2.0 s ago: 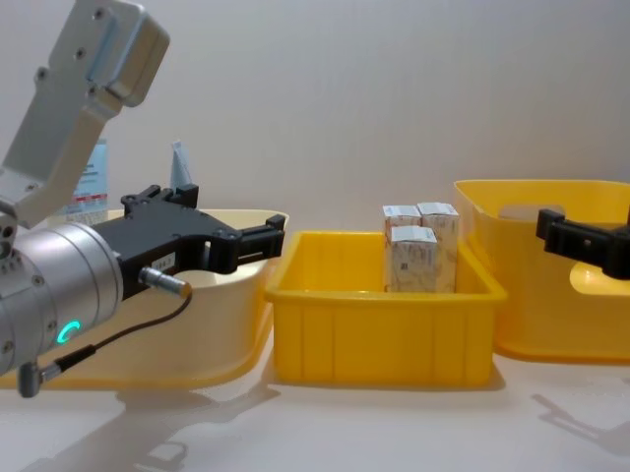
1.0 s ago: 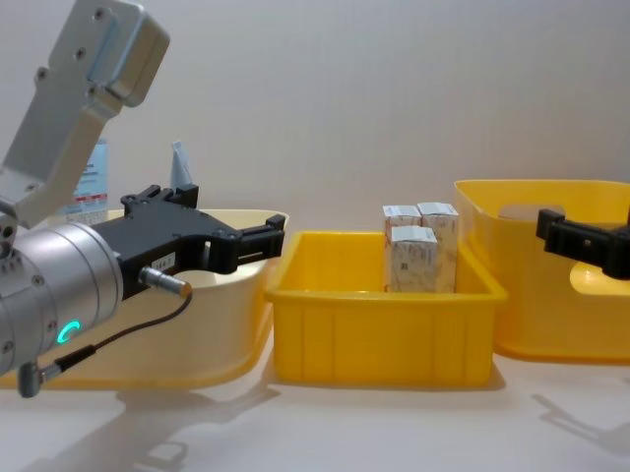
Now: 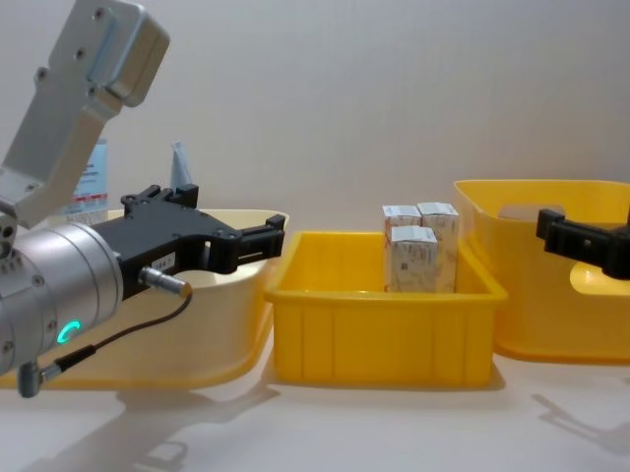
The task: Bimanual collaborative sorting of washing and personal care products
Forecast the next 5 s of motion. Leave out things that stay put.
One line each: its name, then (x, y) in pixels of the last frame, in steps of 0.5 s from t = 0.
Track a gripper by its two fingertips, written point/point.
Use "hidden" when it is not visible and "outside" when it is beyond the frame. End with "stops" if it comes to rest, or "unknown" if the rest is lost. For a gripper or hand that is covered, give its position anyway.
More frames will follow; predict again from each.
right gripper: (543, 225)/(628, 220) (543, 225)/(628, 220) (543, 227)/(628, 221) (511, 234)/(600, 225) (461, 204)/(552, 204) (416, 221)/(506, 225) (396, 234)/(485, 236) (385, 243)/(473, 241) (374, 249)/(461, 244) (366, 258)/(453, 250) (363, 259)/(450, 250)

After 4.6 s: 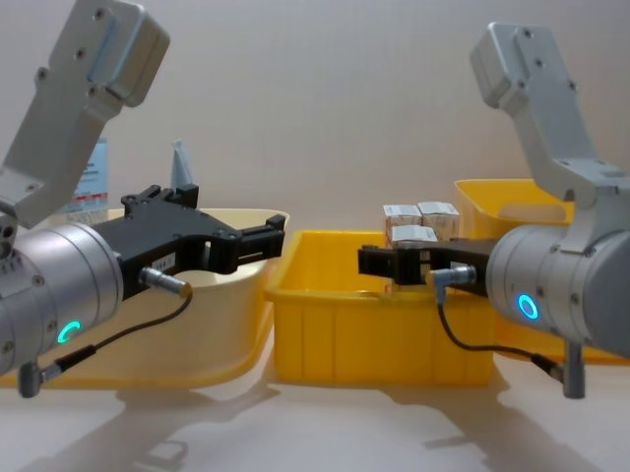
white patterned soap box: (413, 287) (413, 287) (413, 287) (411, 287) (407, 286) (404, 237) (402, 156) (450, 70) (549, 51) (615, 68) hidden
right gripper: (364, 260)/(452, 251) (363, 259)/(450, 250) (362, 258)/(447, 248) (365, 258)/(442, 249) (373, 258)/(431, 252) (376, 210)/(426, 205) (375, 128)/(425, 125) (425, 39)/(473, 40) (522, 23)/(568, 25) (601, 67)/(628, 68) (624, 110)/(628, 110)

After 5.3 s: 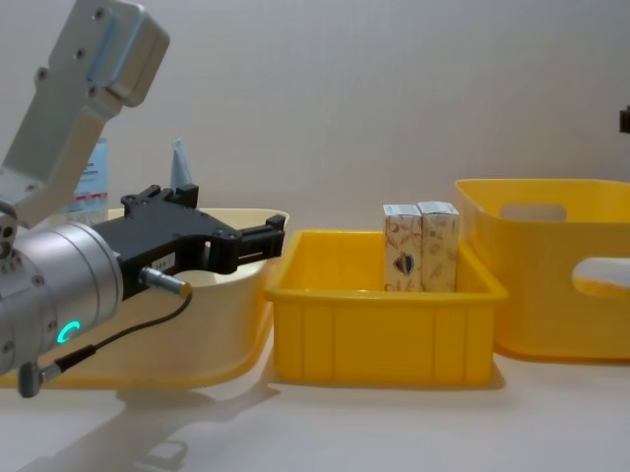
white patterned soap box: (610, 287) (610, 300) (610, 306) stops
left gripper: (191, 199)/(279, 234) (191, 199)/(279, 234) (189, 193)/(276, 229) (175, 176)/(261, 210) (150, 157)/(238, 180) (145, 162)/(229, 170) (145, 177)/(224, 180) (143, 192)/(219, 198) (141, 206)/(213, 215) (143, 214)/(209, 223) (145, 216)/(206, 225)

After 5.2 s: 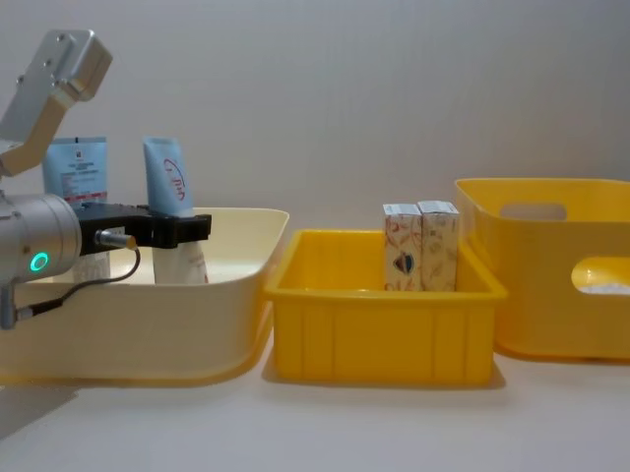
blue and white cleanser tube: (175, 237) (167, 235) (166, 235) (166, 235) (166, 235) (165, 229) (164, 224) (163, 188) (171, 111) (196, 48) (227, 13)
left gripper: (147, 216)/(205, 226) (158, 218)/(194, 224) (161, 219)/(190, 223) (161, 219)/(190, 223) (161, 219)/(190, 223) (160, 213)/(189, 217) (159, 206)/(188, 210) (158, 172)/(187, 174) (163, 94)/(193, 93) (186, 28)/(215, 27) (215, 0)/(244, 0)

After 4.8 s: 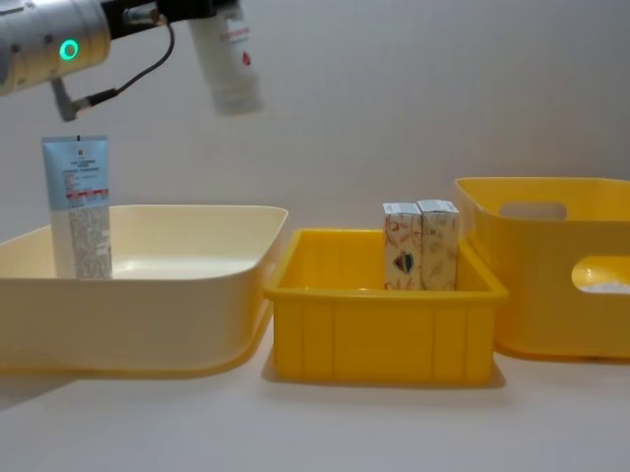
blue and white cleanser tube: (219, 19) (240, 5) (234, 16) (227, 27) (197, 55) (187, 71) (233, 51) (282, 42) (298, 55) (319, 53) (337, 49)
left gripper: (207, 0)/(235, 0) (228, 0)/(257, 0) (224, 2)/(253, 0) (219, 5)/(249, 0) (188, 32)/(218, 29) (179, 49)/(209, 45) (222, 28)/(252, 20) (270, 14)/(301, 3) (287, 24)/(319, 13) (309, 19)/(341, 7) (326, 13)/(358, 5)
right gripper: outside outside outside outside (545, 8)/(610, 6) (515, 26)/(582, 26) (456, 23)/(516, 34) (399, 43)/(461, 51) (389, 61)/(458, 57) (367, 94)/(436, 90) (355, 101)/(420, 94)

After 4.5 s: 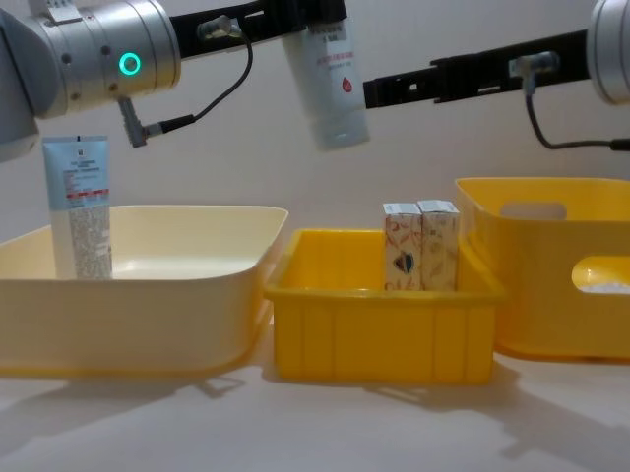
blue and white cleanser tube: (319, 53) (337, 49) (355, 46) (373, 42) (371, 42) stops
left gripper: (309, 19)/(341, 7) (326, 13)/(358, 5) (344, 7)/(376, 2) (361, 1)/(394, 0) (359, 1)/(392, 0) (358, 0)/(390, 0) (357, 0)/(390, 0) (357, 0)/(389, 0) (353, 1)/(391, 0) (346, 2)/(395, 0) (338, 5)/(400, 0)
right gripper: (367, 94)/(436, 90) (355, 101)/(420, 94) (342, 107)/(403, 97) (330, 113)/(387, 100) (329, 110)/(383, 99) (328, 106)/(380, 97) (329, 105)/(377, 96) stops

